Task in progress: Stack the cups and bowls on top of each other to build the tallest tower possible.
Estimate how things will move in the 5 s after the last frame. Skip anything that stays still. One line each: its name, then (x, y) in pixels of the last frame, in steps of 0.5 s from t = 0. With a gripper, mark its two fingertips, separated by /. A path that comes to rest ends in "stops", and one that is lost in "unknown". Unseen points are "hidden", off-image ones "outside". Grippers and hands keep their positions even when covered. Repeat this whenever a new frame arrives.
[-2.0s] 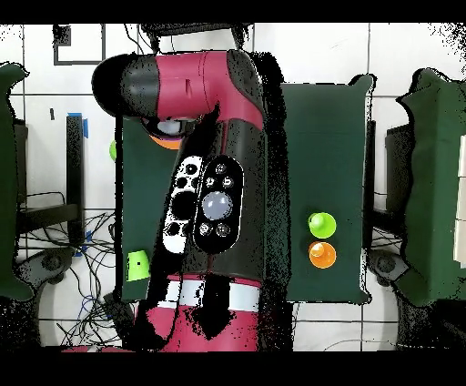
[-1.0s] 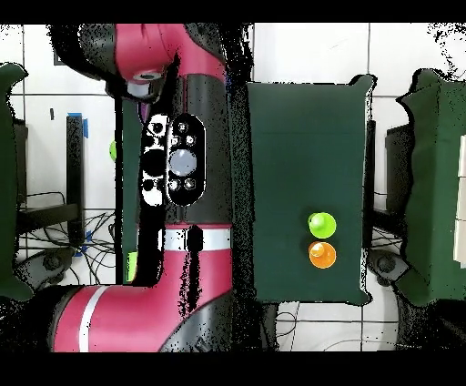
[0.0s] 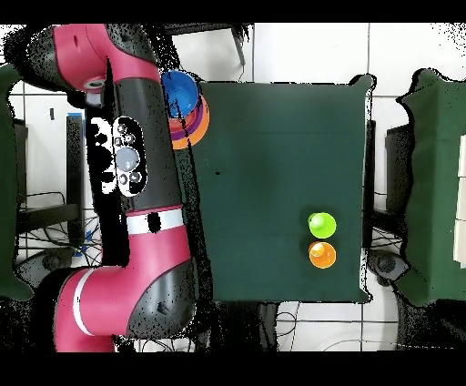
blue bowl: (175, 94) (163, 102) (154, 111) (154, 108) (153, 104) (154, 102) (157, 95) (154, 90) stops
robot gripper: (162, 92)/(156, 95) (150, 101)/(143, 103) (141, 109)/(135, 112) (142, 107)/(135, 110) (141, 103)/(134, 106) (141, 100)/(135, 103) (143, 94)/(138, 97) (141, 89)/(135, 92) stops

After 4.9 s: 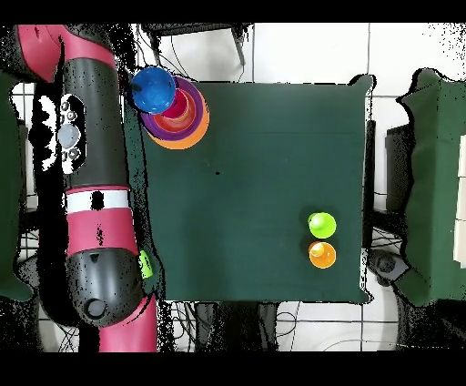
blue bowl: (154, 90) (157, 90) (163, 89) (170, 87) (176, 84) (182, 86) (181, 92) (178, 95) (178, 92) (177, 90) (169, 94)
robot gripper: (141, 89)/(134, 92) (144, 89)/(137, 92) (149, 89)/(143, 91) (156, 86)/(150, 89) (162, 82)/(156, 85) (167, 84)/(161, 87) (167, 89)/(160, 92) (164, 92)/(157, 95) (164, 89)/(158, 92) (163, 87)/(156, 90) (155, 90)/(149, 93)

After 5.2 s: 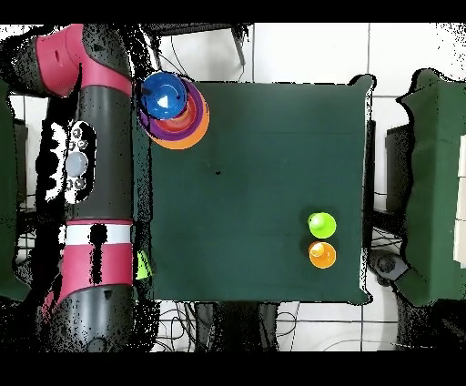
blue bowl: (164, 96) (165, 101) (174, 99) (176, 97) (169, 100) (168, 101) (169, 99) (172, 97) stops
robot gripper: (151, 92)/(144, 95) (152, 98)/(146, 101) (161, 96)/(155, 99) (164, 95)/(157, 98) (157, 98)/(151, 101) (155, 99)/(149, 101) (157, 99)/(149, 101) (162, 98)/(149, 100) (165, 94)/(151, 97) (165, 92)/(150, 95) (162, 95)/(147, 98)

